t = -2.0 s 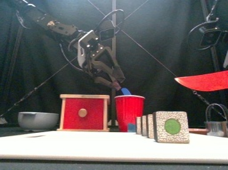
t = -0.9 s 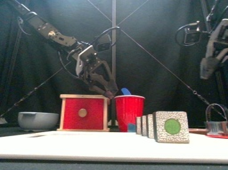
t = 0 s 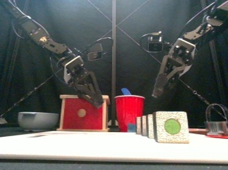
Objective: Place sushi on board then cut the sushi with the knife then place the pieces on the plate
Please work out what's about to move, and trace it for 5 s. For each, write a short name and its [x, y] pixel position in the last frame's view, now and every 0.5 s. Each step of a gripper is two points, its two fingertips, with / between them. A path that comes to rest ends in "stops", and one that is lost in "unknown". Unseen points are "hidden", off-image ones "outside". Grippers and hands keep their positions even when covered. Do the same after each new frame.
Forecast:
sushi piece with red centre: [145, 125] [145, 125] [145, 125] [145, 125] [152, 118] [164, 106] hidden hidden hidden hidden hidden
robot's right gripper: [156, 83]/[153, 93] [140, 97]/[138, 105] [141, 108]/[138, 114] [140, 115]/[138, 120] [139, 114]/[138, 117] [158, 101]/[157, 106] [157, 116]/[159, 118] [156, 118]/[160, 122] [154, 92]/[152, 101] [151, 93]/[147, 104] [149, 111]/[145, 119]

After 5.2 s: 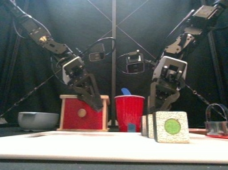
sushi piece with green centre: [152, 126] [163, 107] hidden hidden hidden hidden hidden hidden hidden hidden hidden
sushi piece with red centre: [160, 126] [160, 126] [160, 126] [160, 126] [160, 126] [160, 126] [160, 126] [161, 120] [170, 107] [183, 105] [187, 113]
robot's left gripper: [94, 110]/[93, 107] [94, 110]/[93, 108] [94, 113]/[93, 111] [94, 113]/[94, 111] [94, 113]/[94, 111] [94, 113]/[94, 110] [95, 113]/[94, 111] [95, 113]/[94, 111] [94, 114]/[94, 112] stops
robot's right gripper: [149, 116]/[146, 123] [155, 101]/[154, 107] [166, 107]/[169, 111] [172, 125]/[178, 129] [162, 101]/[164, 108] [164, 83]/[154, 96] [157, 105]/[147, 114] [153, 115]/[146, 120] [159, 94]/[157, 100] [181, 106]/[184, 110] [188, 116]/[193, 121]

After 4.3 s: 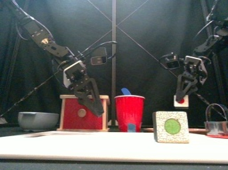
sushi piece with red centre: [181, 102] [186, 110] [190, 118] [195, 126] stops
sushi piece with green centre: [171, 127] [171, 127] [171, 127] [171, 127] [171, 127] [171, 125] [169, 114] [167, 103] hidden hidden hidden
robot's right gripper: [174, 100]/[175, 105] [188, 114]/[192, 118] [187, 117]/[193, 122] [176, 82]/[171, 94] [171, 73]/[162, 93] [167, 87]/[156, 108] [166, 109]/[157, 122] [166, 97]/[161, 106] [156, 105]/[159, 108] [159, 123]/[162, 125] [158, 121]/[162, 123]

